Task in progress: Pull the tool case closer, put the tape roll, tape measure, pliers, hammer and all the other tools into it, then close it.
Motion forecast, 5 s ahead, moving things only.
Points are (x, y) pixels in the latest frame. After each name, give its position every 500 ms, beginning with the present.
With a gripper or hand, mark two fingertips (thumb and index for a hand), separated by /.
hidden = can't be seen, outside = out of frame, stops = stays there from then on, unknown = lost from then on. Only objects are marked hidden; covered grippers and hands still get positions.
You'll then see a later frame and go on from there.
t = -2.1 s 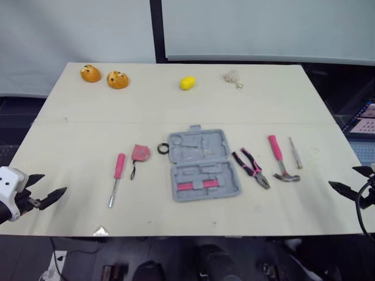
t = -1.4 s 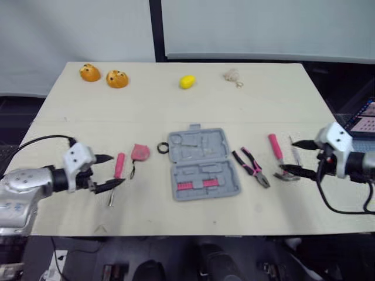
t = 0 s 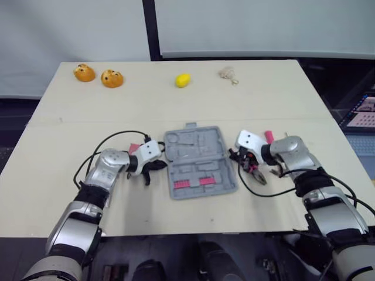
grey tool case: (199, 162) (197, 164) (195, 169) (196, 190) (196, 198) (196, 202) (196, 205) stops
left gripper: (166, 163)/(168, 164) (169, 162)/(171, 163) (166, 166)/(168, 167) (165, 187)/(168, 188) (165, 194)/(167, 195) (164, 198)/(166, 199) (143, 194)/(147, 199) (78, 190)/(93, 199) (31, 194)/(56, 201) (61, 175)/(80, 187) (116, 146)/(121, 164)
right gripper: (229, 149)/(229, 157) (222, 156)/(220, 157) (221, 162)/(219, 163) (224, 184)/(222, 185) (224, 191)/(223, 192) (224, 195)/(223, 197) (249, 188)/(246, 190) (315, 175)/(303, 183) (360, 174)/(338, 187) (337, 162)/(317, 176) (280, 147)/(264, 166)

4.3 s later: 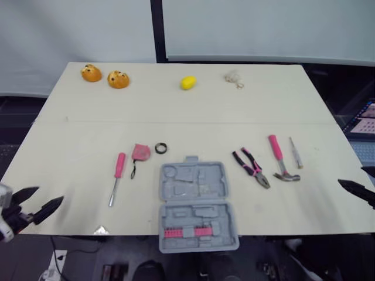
black tape roll: (161, 148) (161, 148) (161, 148) (161, 148) (165, 147) hidden (154, 143) (164, 157) (172, 168) stops
left gripper: (39, 187)/(64, 196) (94, 158)/(105, 173) (139, 140)/(139, 154) (156, 143)/(157, 155) (163, 143)/(162, 154) (164, 145)/(163, 151) (157, 145)/(158, 149) (166, 158)/(165, 163) (174, 169)/(172, 174) (175, 170)/(173, 175) (174, 166)/(172, 174)
right gripper: (360, 167)/(337, 180) (303, 153)/(285, 170) (259, 148)/(244, 169) (255, 155)/(240, 175) (259, 155)/(242, 175) (261, 153)/(243, 174) (257, 155)/(240, 175) (249, 159)/(233, 180) (245, 163)/(229, 184) stops

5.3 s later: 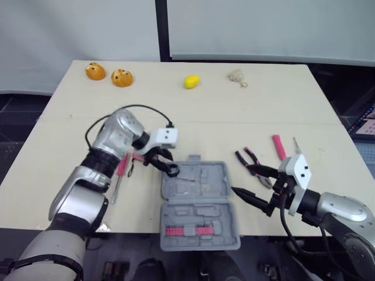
left gripper: (173, 160)/(171, 172) (178, 155)/(179, 160) (180, 161)/(181, 165) (173, 164)/(175, 171) (129, 154)/(140, 172) (37, 189)/(63, 197) (55, 186)/(81, 194) (119, 168)/(141, 172) (129, 164)/(145, 167) (133, 163)/(147, 166) (137, 163)/(146, 165)
right gripper: (246, 167)/(231, 187) (245, 160)/(230, 182) (246, 163)/(231, 185) (247, 165)/(233, 187) (269, 167)/(255, 188) (333, 170)/(316, 186) (315, 165)/(299, 183) (247, 159)/(238, 186) (231, 161)/(226, 189) (227, 161)/(222, 190) (226, 161)/(220, 190)

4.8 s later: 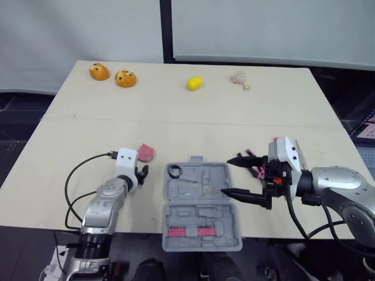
pink tape measure: (145, 153) (146, 153) (143, 158) (140, 161) (136, 183) (135, 202) (134, 206) (130, 207) (131, 205) (141, 198) (167, 182)
left gripper: (135, 163)/(148, 165) (141, 163)/(145, 164) (136, 171)/(139, 172) (134, 176)/(136, 177) (134, 201)/(136, 202) (124, 220)/(127, 227) (116, 213)/(123, 243) (127, 194)/(127, 222) (135, 195)/(135, 218) (146, 188)/(147, 209) (173, 171)/(172, 196)
right gripper: (226, 162)/(220, 190) (227, 160)/(220, 188) (227, 160)/(220, 188) (225, 158)/(219, 187) (220, 170)/(218, 200) (222, 171)/(222, 203) (224, 174)/(224, 205) (225, 177)/(225, 208) (226, 178)/(224, 211) (222, 178)/(219, 206) (212, 175)/(206, 193)

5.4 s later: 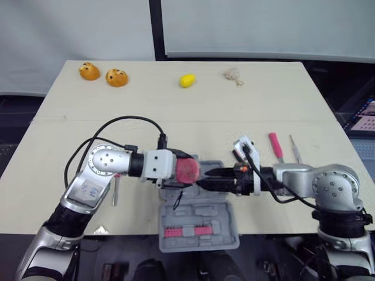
pink tape measure: (187, 170) (192, 169) (194, 166) (225, 176) (242, 195) (250, 208) (250, 207) (250, 207) (250, 207) (250, 205) (233, 172)
left gripper: (194, 158)/(192, 185) (199, 157)/(197, 183) (202, 155)/(199, 180) (178, 169)/(174, 203) (174, 183)/(166, 219) (171, 191)/(162, 229) (171, 189)/(162, 227) (172, 187)/(163, 224) (173, 183)/(165, 221) (175, 182)/(168, 220) (160, 170)/(157, 203)
right gripper: (204, 173)/(196, 183) (187, 172)/(191, 175) (193, 167)/(196, 169) (224, 176)/(227, 179) (241, 195)/(244, 198) (249, 208)/(252, 210) (249, 205)/(252, 211) (260, 184)/(263, 211) (250, 193)/(255, 220) (247, 195)/(248, 217) (233, 162)/(232, 184)

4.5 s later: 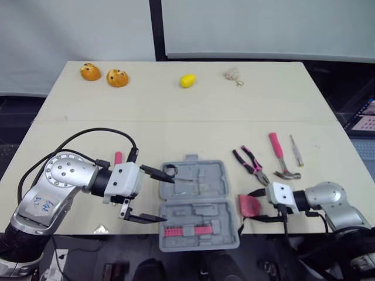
pink tape measure: (250, 205) (233, 172) (213, 175) (210, 173) (208, 171) (208, 168) (208, 168) (208, 169) (210, 170) stops
left gripper: (175, 182)/(168, 220) (160, 170)/(157, 203) (157, 166)/(155, 197) (157, 165)/(155, 196) (157, 164)/(155, 194) (156, 162)/(155, 193) (156, 160)/(155, 191) (154, 156)/(159, 184) (114, 169)/(128, 189) (51, 191)/(75, 200) (35, 188)/(63, 192)
right gripper: (247, 195)/(248, 217) (233, 162)/(232, 184) (215, 166)/(214, 184) (211, 165)/(211, 182) (208, 161)/(208, 176) (205, 153)/(203, 164) (210, 160)/(207, 172) (213, 159)/(209, 170) (256, 161)/(247, 175) (322, 162)/(305, 180) (334, 154)/(315, 170)
human hand: outside outside (370, 159)/(362, 156) (366, 154)/(357, 150) (363, 151)/(353, 147) (361, 150)/(352, 146) (360, 149)/(350, 143) outside outside outside outside

